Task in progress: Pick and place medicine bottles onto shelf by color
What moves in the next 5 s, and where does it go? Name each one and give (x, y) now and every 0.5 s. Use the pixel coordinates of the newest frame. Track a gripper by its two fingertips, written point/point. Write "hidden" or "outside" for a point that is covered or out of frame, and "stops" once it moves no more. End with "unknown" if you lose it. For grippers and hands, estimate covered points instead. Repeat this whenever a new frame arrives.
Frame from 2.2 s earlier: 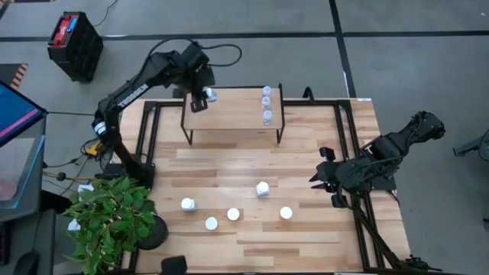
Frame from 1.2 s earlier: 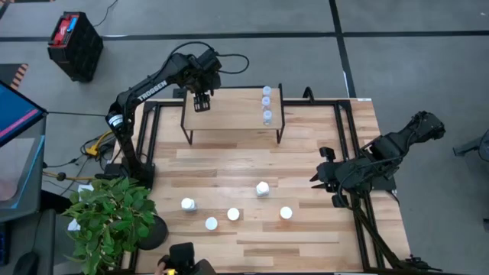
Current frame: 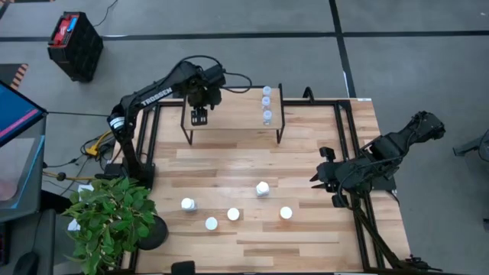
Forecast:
robot's left gripper: (200, 104)/(201, 114) (205, 100)/(205, 110) (208, 95)/(209, 105) (202, 101)/(202, 111) (207, 96)/(207, 106) (210, 90)/(211, 100) (211, 120)/(212, 130) (198, 154)/(198, 165) (187, 179)/(188, 192) (186, 193)/(186, 208) (187, 194)/(188, 209)

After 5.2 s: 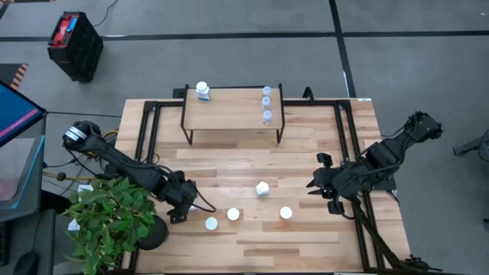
white medicine bottle: (189, 205) hidden hidden (206, 134) (203, 109) (202, 107) (201, 104) hidden hidden (201, 103) (201, 103)
white medicine bottle: (263, 189) (263, 189) (263, 189) (263, 189) (263, 189) (263, 189) (263, 189) (263, 189) (263, 189) (261, 189) (249, 185)
robot's left gripper: (188, 195)/(189, 210) (188, 198)/(188, 210) (199, 191)/(198, 197) (204, 123)/(204, 130) (200, 109)/(200, 115) (201, 102)/(201, 112) (203, 97)/(203, 108) (206, 88)/(207, 100) (225, 122)/(225, 133) (251, 166)/(250, 178) (227, 171)/(227, 183)
robot's right gripper: (308, 194)/(307, 187) (309, 194)/(307, 187) (309, 194)/(307, 187) (309, 194)/(307, 187) (309, 194)/(307, 187) (310, 194)/(308, 187) (310, 194)/(308, 187) (310, 194)/(308, 187) (309, 194)/(308, 187) (301, 189)/(302, 183) (278, 190)/(280, 184)

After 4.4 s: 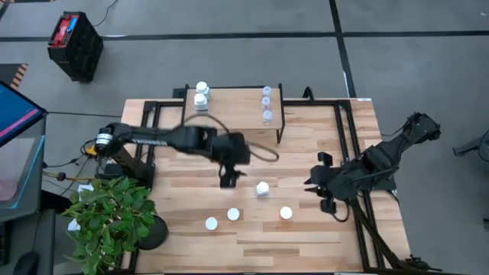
white medicine bottle: (263, 189) (252, 186) (240, 182) (234, 180) (233, 179) (230, 171) (229, 169) stops
robot's left gripper: (248, 160)/(246, 173) (234, 172)/(234, 184) (210, 158)/(211, 170) (205, 151)/(208, 163) (204, 150)/(207, 163) (204, 150)/(206, 162) (204, 150)/(206, 163) (217, 150)/(220, 162) (223, 152)/(225, 167) (225, 153)/(229, 167) (225, 156)/(229, 170)
robot's right gripper: (304, 191)/(304, 184) (284, 188)/(286, 182) (254, 192)/(256, 187) (244, 181)/(246, 175) (233, 196)/(235, 191) (233, 180)/(236, 176) (234, 176)/(237, 171) (287, 194)/(287, 187) (321, 193)/(320, 186) (332, 193)/(331, 186) (332, 193)/(331, 186)

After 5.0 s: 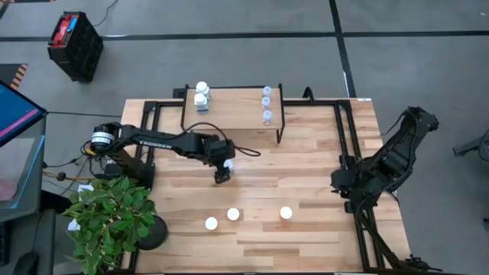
white medicine bottle: (227, 166) (227, 166) (227, 166) (225, 163) (214, 144) (202, 120) (202, 117) stops
robot's left gripper: (225, 156)/(229, 170) (228, 160)/(231, 173) (229, 161)/(232, 173) (228, 167)/(229, 174) (215, 140)/(215, 148) (202, 114)/(203, 121) (204, 113)/(204, 120) (204, 111)/(204, 119) (203, 109)/(203, 120) (205, 101)/(206, 114) (207, 133)/(206, 145)
robot's right gripper: (332, 193)/(331, 186) (332, 193)/(331, 186) (331, 194)/(331, 187) (331, 194)/(330, 188) (330, 196)/(329, 189) (329, 196)/(329, 189) (329, 196)/(328, 190) (329, 197)/(328, 190) (329, 197)/(328, 190) (329, 197)/(328, 190) (323, 201)/(322, 194)

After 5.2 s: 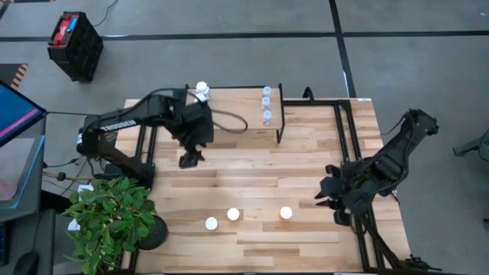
robot's left gripper: (206, 147)/(204, 159) (203, 166)/(201, 178) (202, 166)/(199, 179) (200, 163)/(198, 176) stops
robot's right gripper: (316, 205)/(315, 198) (298, 211)/(298, 205) (290, 223)/(290, 217) (290, 215)/(289, 209) (290, 215)/(288, 203) (289, 217)/(288, 203) (288, 218)/(286, 203) (290, 214)/(288, 199) (289, 218)/(288, 203) (287, 220)/(285, 205) (285, 221)/(284, 206)

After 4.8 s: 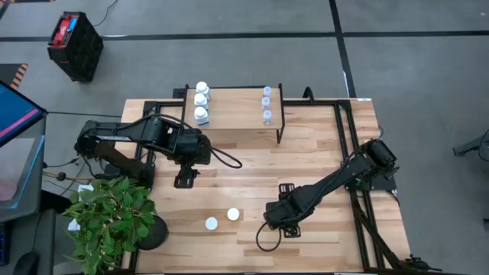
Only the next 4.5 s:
orange pill bottle with white cap: hidden hidden hidden hidden hidden hidden hidden (235, 108) (243, 116) (246, 118)
robot's left gripper: (201, 160)/(200, 173) (201, 160)/(200, 173) (201, 160)/(200, 173) (202, 160)/(200, 173) (202, 159)/(199, 172) (193, 147)/(190, 161) stops
robot's right gripper: (285, 221)/(284, 206) (285, 221)/(283, 206) (286, 220)/(285, 205) (287, 219)/(286, 205) (282, 217)/(281, 207) (262, 194)/(259, 184) (237, 137)/(236, 126) (236, 112)/(235, 102) (245, 121)/(244, 111) (248, 124)/(247, 114)

